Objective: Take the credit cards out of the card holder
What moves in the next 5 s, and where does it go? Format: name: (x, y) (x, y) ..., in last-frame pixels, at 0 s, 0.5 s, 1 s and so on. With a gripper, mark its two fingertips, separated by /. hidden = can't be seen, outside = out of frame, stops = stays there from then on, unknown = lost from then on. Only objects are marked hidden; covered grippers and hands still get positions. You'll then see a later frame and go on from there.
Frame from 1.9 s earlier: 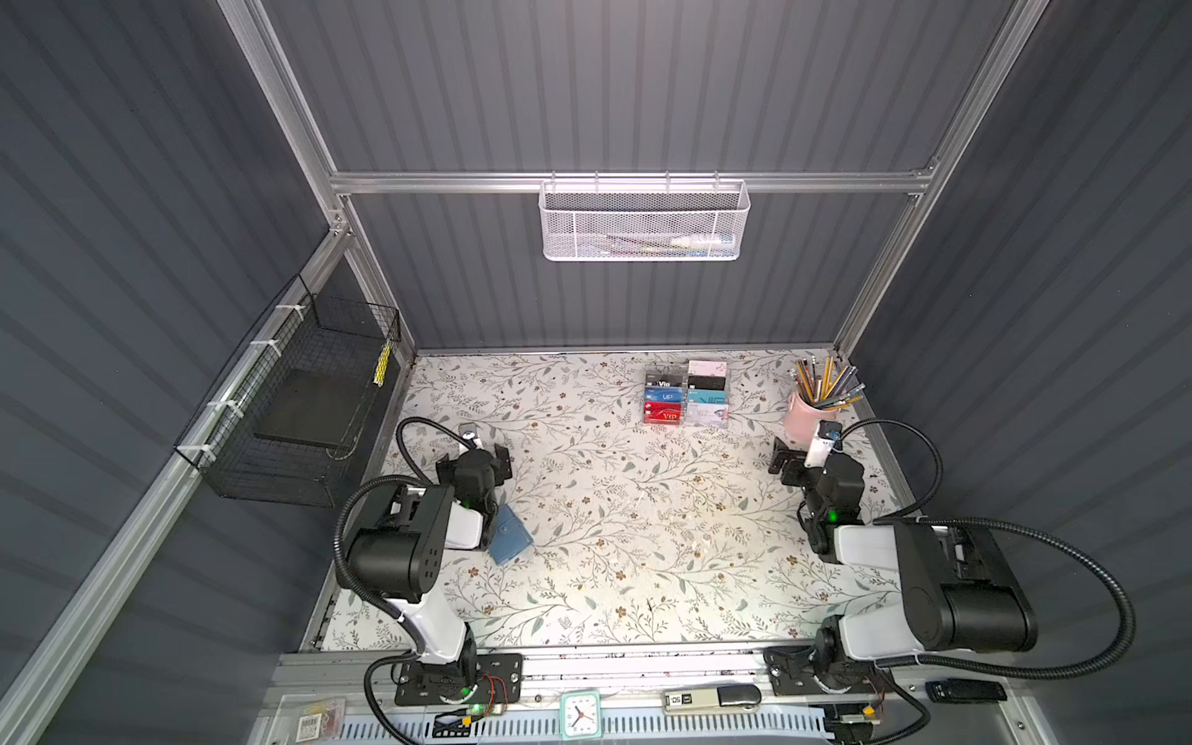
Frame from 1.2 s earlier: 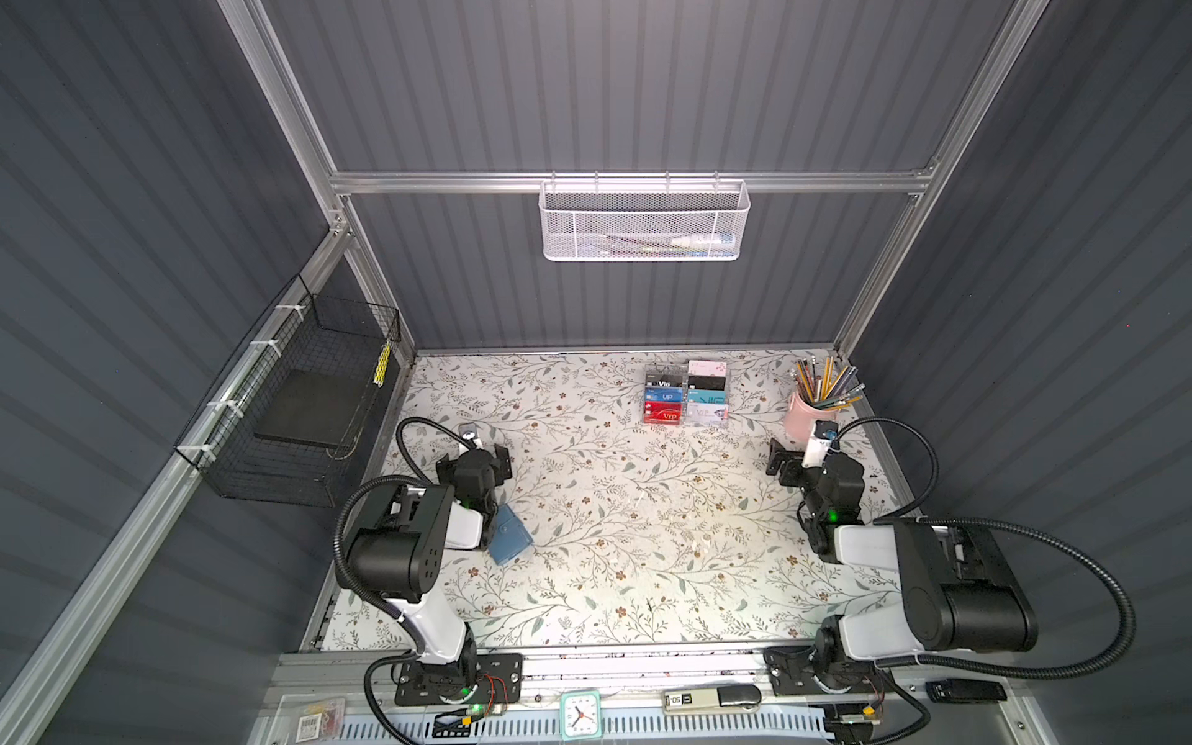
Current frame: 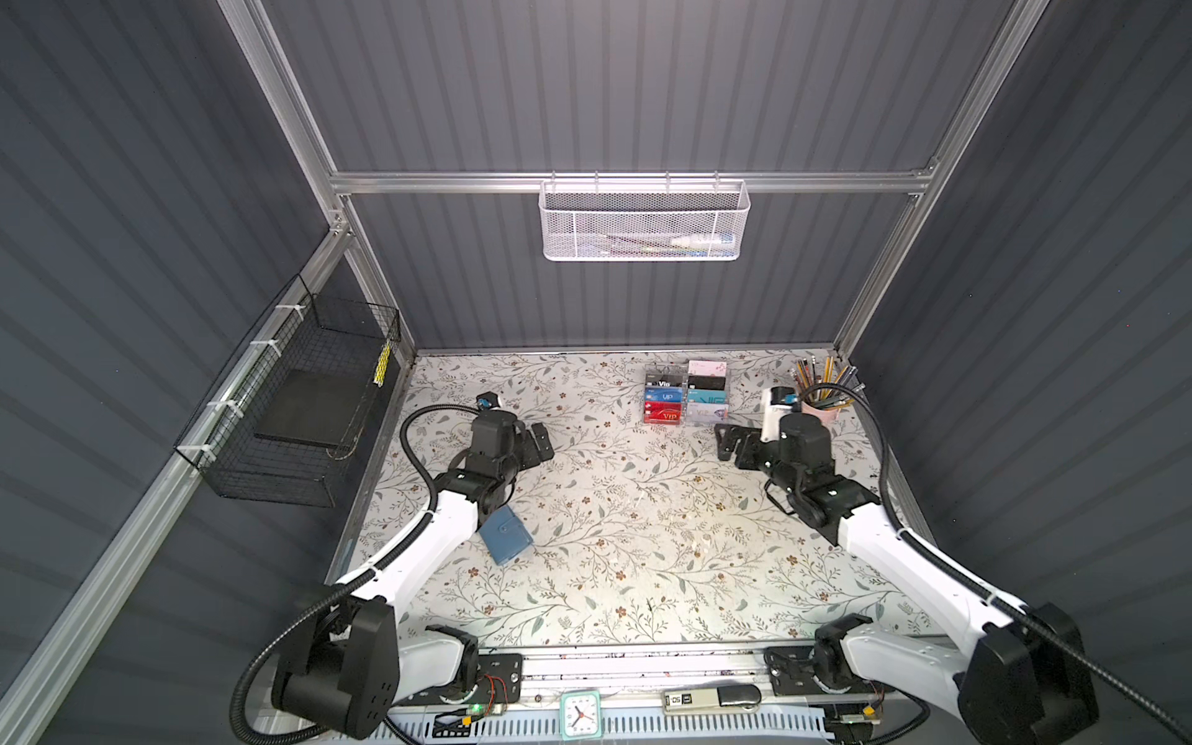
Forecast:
blue card holder: (505, 535) (505, 535) (505, 535) (523, 521) (549, 504) (571, 493) (583, 484) stops
robot's left gripper: (501, 446)/(545, 432) (481, 526)/(520, 496) (482, 548)/(521, 516) (505, 526)/(541, 499) (539, 511)/(574, 489) (557, 494)/(592, 473) (561, 478)/(599, 462) (543, 489)/(575, 468) (559, 493)/(583, 472) (564, 496)/(579, 483) (566, 497)/(575, 489)
robot's right gripper: (719, 424)/(760, 427) (649, 446)/(689, 434) (641, 473)/(680, 458) (656, 458)/(699, 448) (662, 455)/(705, 448) (658, 460)/(700, 454) (643, 446)/(684, 440) (615, 470)/(651, 461) (598, 478)/(632, 470) (595, 483)/(628, 478) (592, 487)/(619, 484)

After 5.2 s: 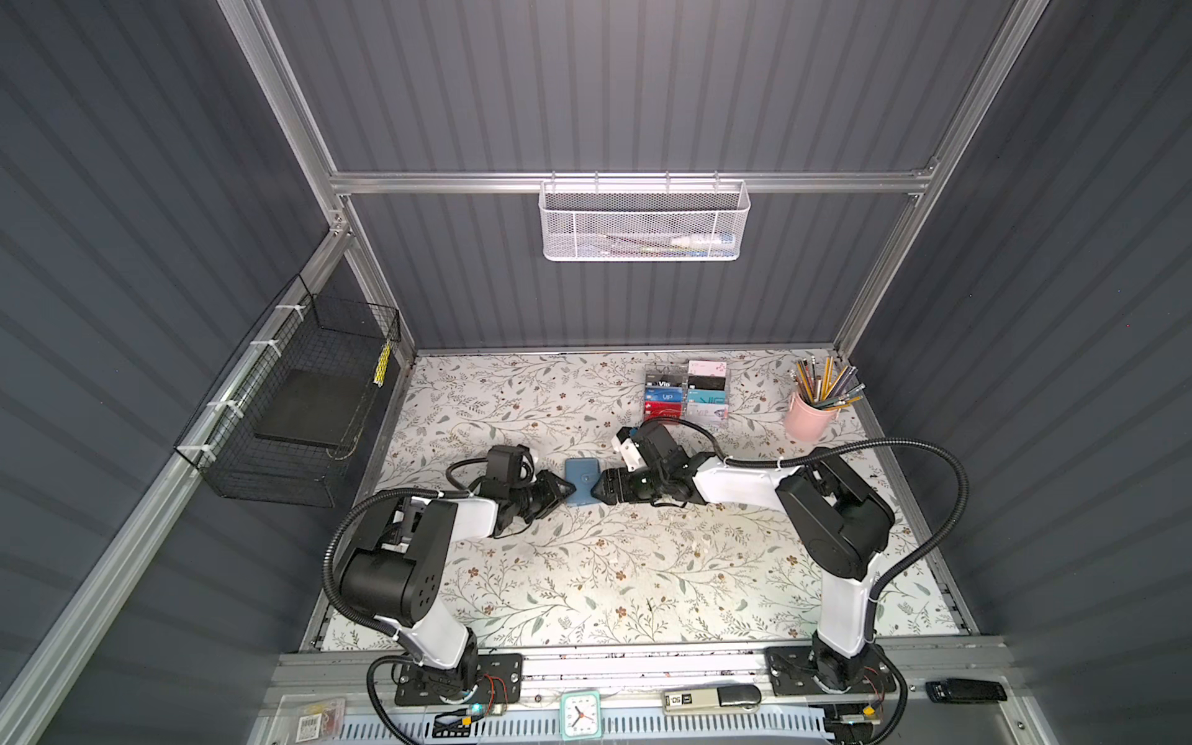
blue card holder: (583, 481) (583, 481) (583, 481) (584, 479) (583, 476) (585, 476) (588, 474) (591, 469) (611, 470) stops
robot's left gripper: (566, 496)/(575, 489) (566, 494)/(576, 486) (570, 493)/(577, 487) (572, 490)/(580, 483) (576, 486)/(583, 479) (577, 485)/(581, 481) (582, 488)/(586, 485) (588, 477)/(594, 476) (601, 479)/(608, 478) stops
robot's right gripper: (592, 491)/(617, 489) (591, 487)/(605, 486) (593, 490)/(601, 490) (594, 487)/(597, 488) (594, 485)/(597, 485) (593, 484)/(597, 485) (599, 477)/(619, 477) (619, 457)/(648, 454) (619, 464)/(640, 463) (616, 470)/(634, 469) (618, 470)/(633, 470)

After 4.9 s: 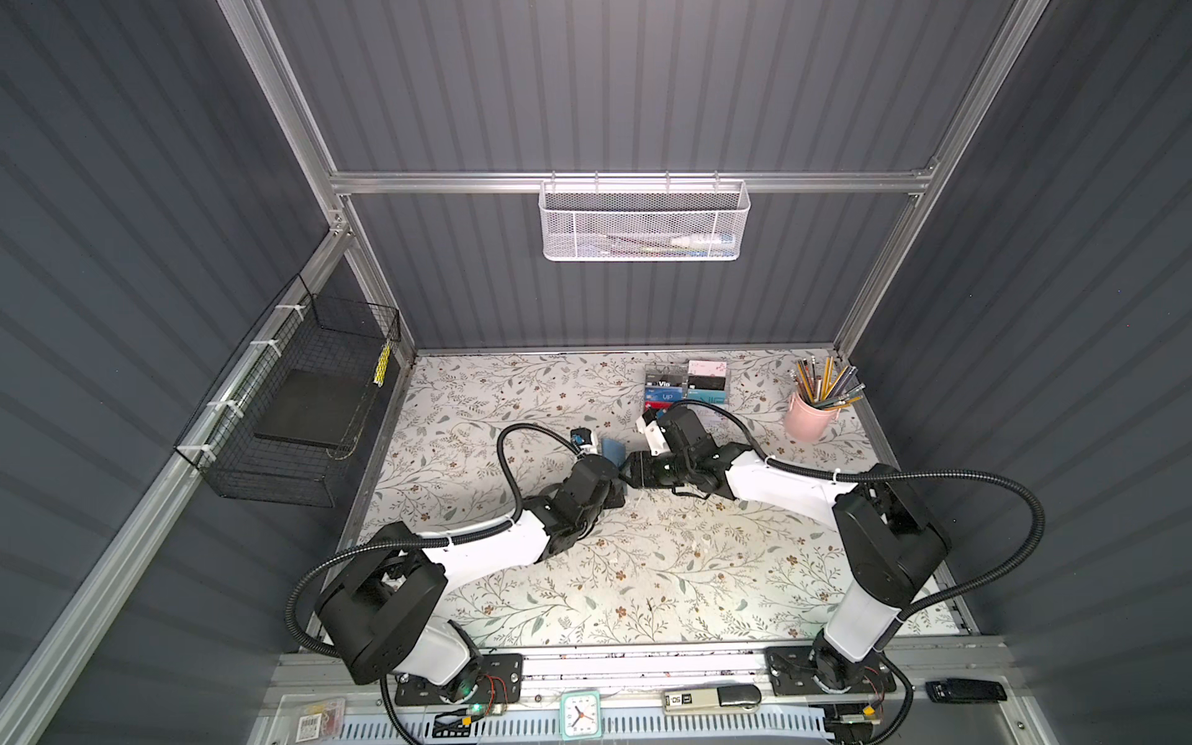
robot's left gripper: (607, 474)/(614, 473) (610, 475)/(617, 474) (609, 473)/(616, 472) (609, 474)/(616, 473) (610, 473)/(616, 472) (613, 476)/(620, 475) (614, 478)/(621, 477) (623, 475)/(629, 474) (617, 474)/(625, 473) (601, 484)/(619, 481) (579, 483)/(610, 477)
robot's right gripper: (618, 471)/(633, 470) (621, 470)/(628, 470) (623, 469)/(623, 469) (624, 469)/(624, 469) (643, 458)/(643, 458) (646, 461)/(647, 461) (653, 465)/(654, 465) (659, 464)/(659, 464) (665, 459)/(665, 459) (662, 458)/(662, 458) (652, 460)/(661, 462)

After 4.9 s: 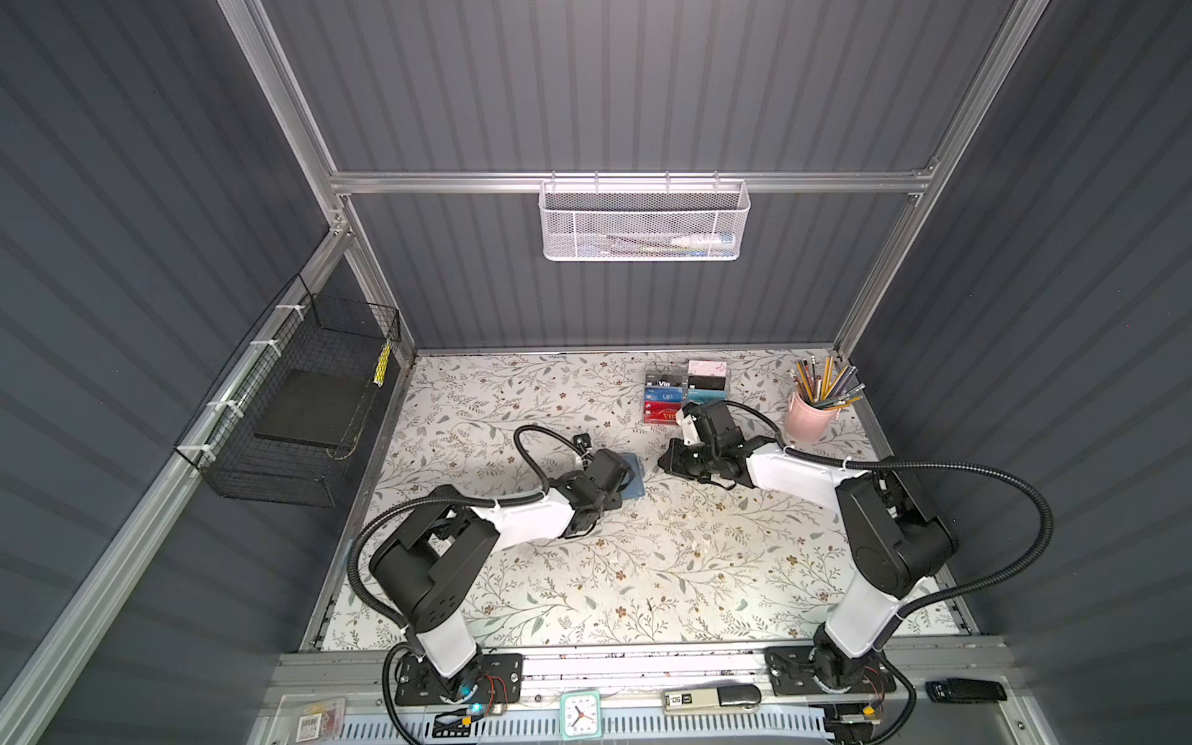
robot's left gripper: (585, 488)/(610, 483) (564, 489)/(608, 478) (567, 492)/(608, 479) (584, 493)/(623, 481) (591, 491)/(631, 480) (604, 478)/(642, 467) (608, 485)/(646, 475) (597, 486)/(637, 477) (587, 484)/(628, 475) (574, 487)/(617, 479) (568, 478)/(611, 472)

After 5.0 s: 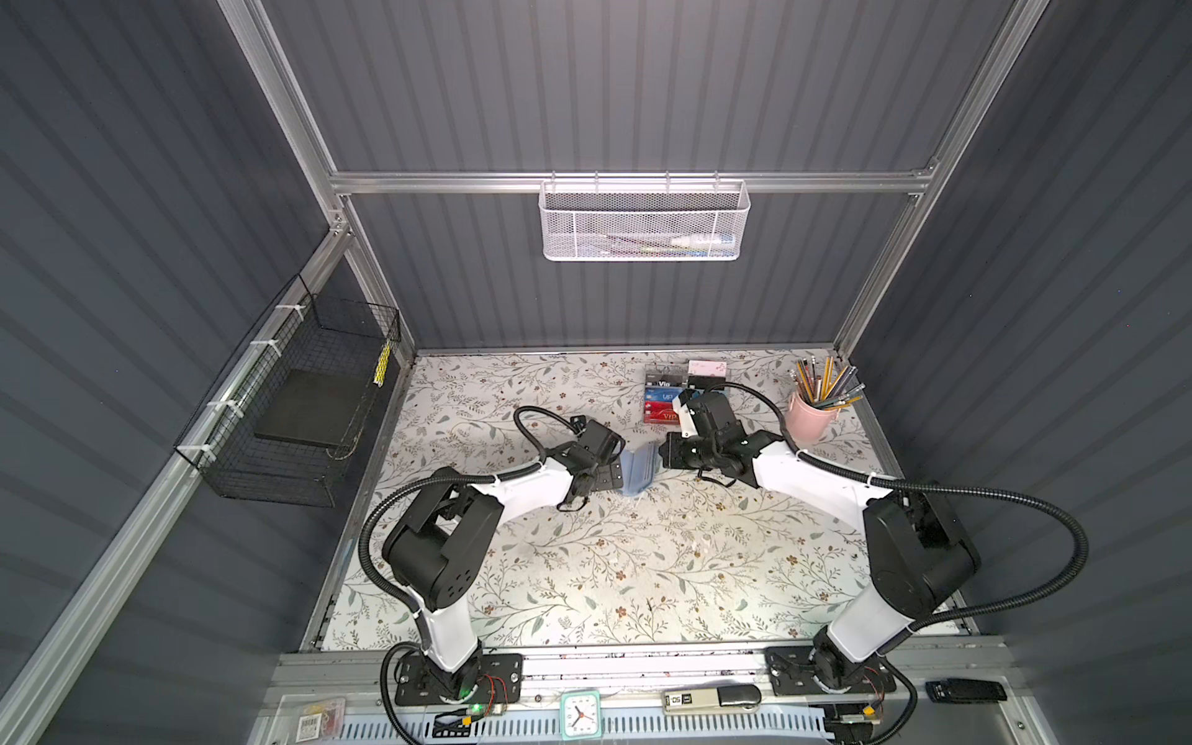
robot's right gripper: (660, 447)/(661, 447) (665, 452)/(670, 452) (660, 459)/(674, 460) (664, 463)/(681, 463) (661, 463)/(678, 463) (662, 461)/(680, 459) (662, 462)/(679, 461) (655, 464)/(672, 463) (642, 468)/(658, 467) (634, 473)/(654, 470) (627, 463)/(649, 458)

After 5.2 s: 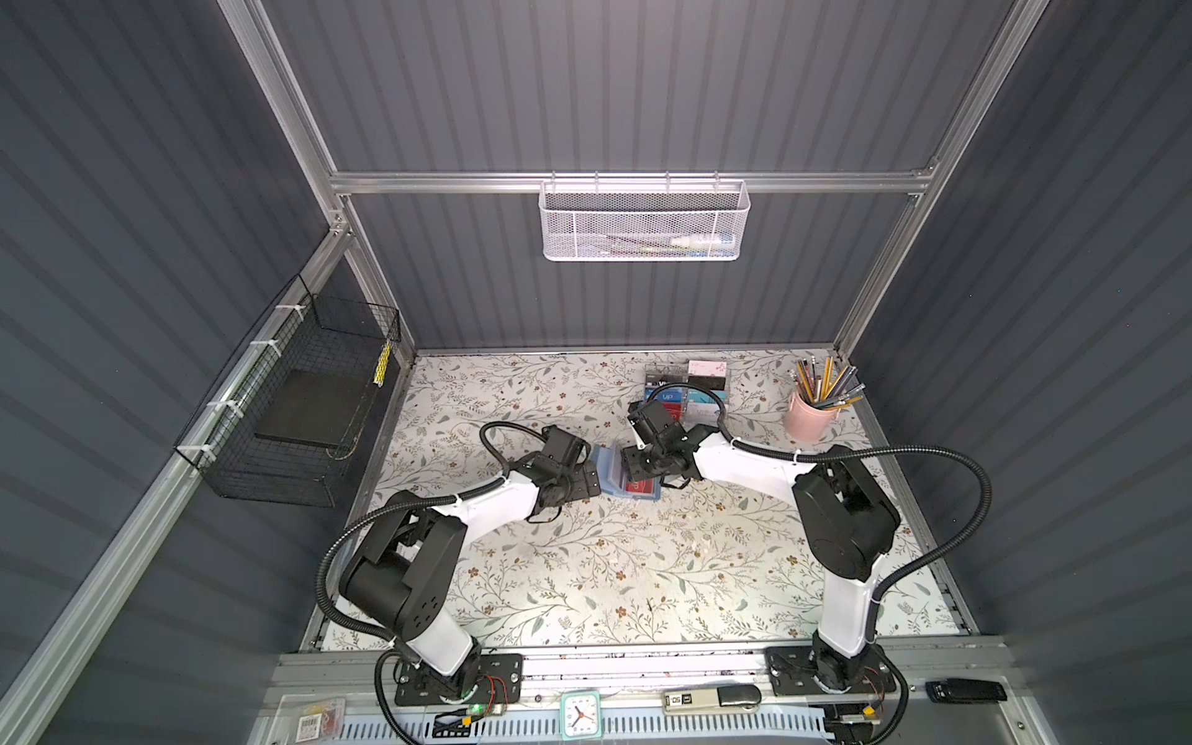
robot's left gripper: (550, 489)/(592, 480) (552, 490)/(594, 480) (586, 470)/(623, 456) (594, 466)/(622, 445) (598, 467)/(622, 443) (597, 470)/(619, 446) stops
robot's right gripper: (623, 462)/(646, 456) (626, 467)/(651, 460) (636, 460)/(657, 460) (625, 467)/(642, 469) (622, 472)/(634, 475) stops

